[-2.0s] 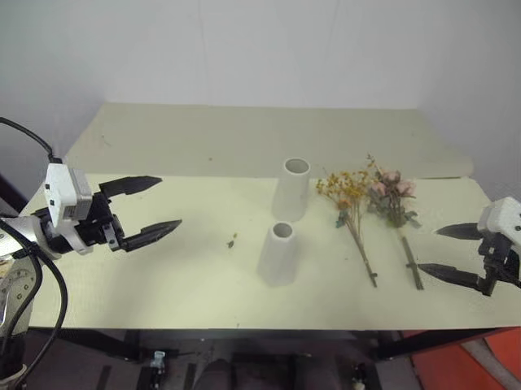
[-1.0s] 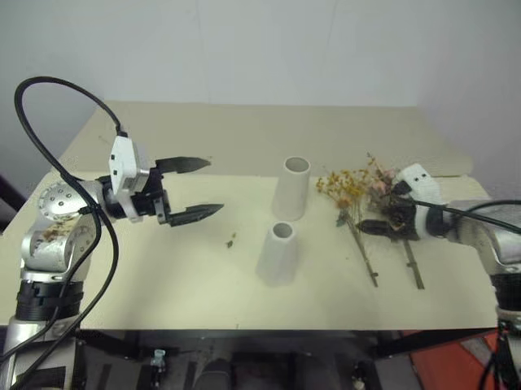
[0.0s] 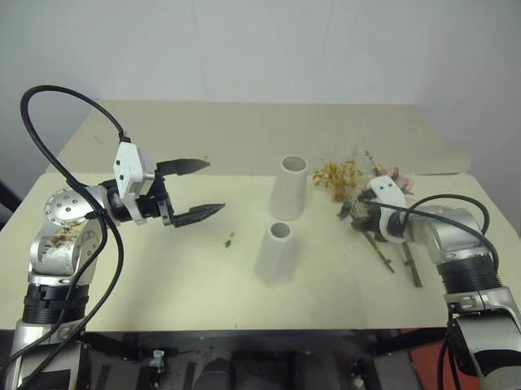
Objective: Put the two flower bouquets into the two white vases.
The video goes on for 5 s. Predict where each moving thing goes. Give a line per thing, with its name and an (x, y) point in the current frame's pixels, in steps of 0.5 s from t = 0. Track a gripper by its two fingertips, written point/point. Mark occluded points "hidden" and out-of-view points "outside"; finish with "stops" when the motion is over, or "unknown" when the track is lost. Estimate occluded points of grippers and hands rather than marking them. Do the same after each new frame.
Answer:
yellow flower bouquet: (350, 205) (401, 42) (357, 49) (332, 63) (324, 75) (312, 84) (308, 105) (307, 119) (307, 131) stops
left gripper: (210, 163)/(225, 204) (208, 163)/(224, 202) (204, 157)/(222, 197) (202, 159)/(221, 195) (201, 163)/(221, 197) (201, 165)/(220, 201) (201, 168)/(220, 203) (202, 169)/(220, 204) (202, 169)/(220, 205) (206, 183)/(218, 227) (211, 186)/(221, 234)
right gripper: (357, 200)/(351, 223) (379, 76)/(374, 91) (338, 72)/(332, 73) (312, 85)/(306, 83) (300, 101)/(295, 101) (290, 119)/(282, 121) (300, 129)/(282, 142) (307, 141)/(288, 160) (317, 149)/(298, 172) (387, 170)/(365, 196) (404, 197)/(387, 228)

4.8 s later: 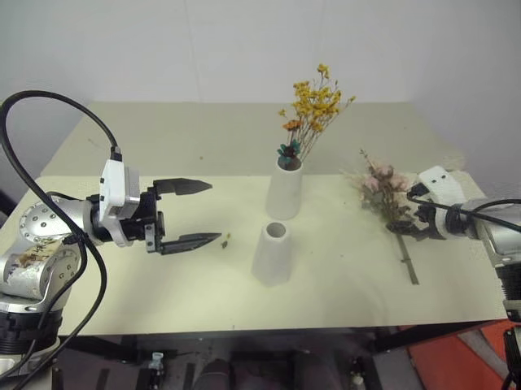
pink rose bouquet: (392, 210) (392, 208) (460, 122) (444, 68) (372, 37) (349, 48) (328, 65) (313, 85) (305, 103) (304, 112) (305, 117)
left gripper: (212, 186)/(221, 234) (210, 187)/(221, 233) (208, 187)/(220, 233) (208, 196)/(219, 239) (208, 210)/(217, 251) (207, 214)/(217, 254) (206, 212)/(217, 252) (204, 212)/(216, 251) (204, 211)/(216, 250) stops
right gripper: (406, 195)/(386, 226) (400, 200)/(389, 230) (451, 149)/(441, 167) (418, 124)/(409, 134) (329, 116)/(321, 119) (306, 128)/(299, 132) (289, 143)/(283, 146) (280, 160)/(274, 163) (276, 174)/(269, 178) (276, 180)/(270, 184) (278, 182)/(273, 188)

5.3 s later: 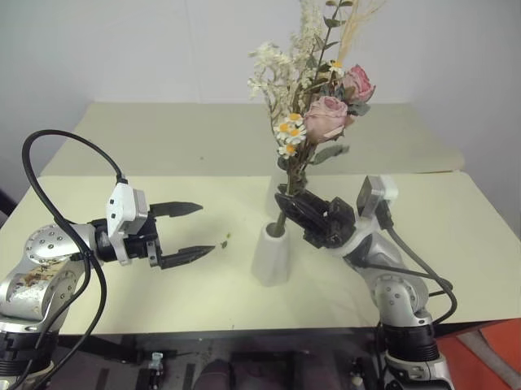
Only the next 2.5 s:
pink rose bouquet: (309, 124) (337, 150) (332, 166) (318, 165) (304, 165) (304, 165)
right gripper: (278, 186)/(274, 196) (282, 198)/(277, 230) (305, 211)/(289, 249) (340, 209)/(328, 247) (377, 204)/(366, 243) (408, 195)/(395, 234)

